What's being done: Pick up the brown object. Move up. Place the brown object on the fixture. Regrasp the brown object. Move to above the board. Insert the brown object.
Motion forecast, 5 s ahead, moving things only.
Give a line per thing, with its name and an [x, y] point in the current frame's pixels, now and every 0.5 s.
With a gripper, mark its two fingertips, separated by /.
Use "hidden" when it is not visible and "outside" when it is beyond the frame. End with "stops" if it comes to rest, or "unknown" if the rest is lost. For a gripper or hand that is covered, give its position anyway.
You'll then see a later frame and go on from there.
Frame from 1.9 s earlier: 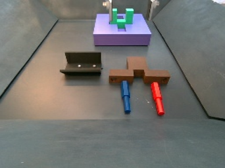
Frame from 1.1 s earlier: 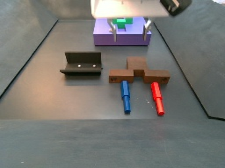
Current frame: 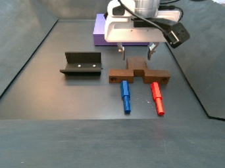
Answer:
brown T-shaped block: [139, 71] [139, 71] [139, 71] [140, 71] [140, 69] [141, 67] [143, 65] [145, 54] [133, 49] [117, 45] [106, 39]
gripper: [123, 58]/[146, 59] [123, 61]/[146, 62] [124, 64]/[147, 64] [131, 63]/[141, 64] [131, 62]/[142, 62] [132, 61]/[143, 61] [133, 58]/[143, 58] [134, 47]/[145, 47] [124, 41]/[135, 42] [110, 35]/[122, 36] [100, 28]/[112, 28]

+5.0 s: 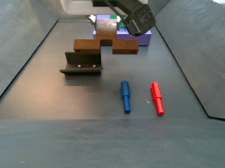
brown T-shaped block: [106, 39] [97, 38] [88, 43] [80, 49] [81, 57] [83, 58] stops
gripper: [100, 28]/[112, 28] [90, 25]/[102, 25] [81, 26]/[94, 27] [73, 32]/[85, 34] [76, 41]/[88, 42] [69, 40]/[94, 43] [64, 31]/[91, 35] [61, 34]/[88, 36] [61, 37]/[89, 37] [66, 32]/[93, 33] [67, 32]/[93, 35]

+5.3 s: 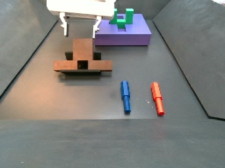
brown T-shaped block: [83, 58] [83, 58] [82, 58] [81, 58] [81, 58] [81, 57] [81, 57] [79, 51] [74, 30] [68, 2] hidden
gripper: [66, 36]/[92, 38] [67, 39]/[93, 42] [66, 42]/[92, 44] [66, 46]/[91, 48] [67, 48]/[93, 50] [74, 48]/[85, 49] [76, 47]/[87, 48] [75, 46]/[86, 47] [69, 21]/[83, 22] outside outside

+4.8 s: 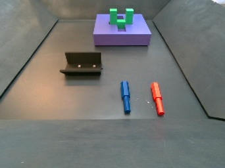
brown T-shaped block: hidden hidden hidden hidden hidden hidden [128, 0] [124, 2] [124, 5] [122, 9] [122, 14]
gripper: outside outside outside outside outside outside outside outside outside outside outside/[121, 2]

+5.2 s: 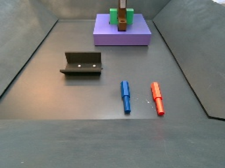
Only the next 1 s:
gripper: [120, 2]/[121, 5] [121, 4]/[122, 7] [120, 8]/[120, 11]

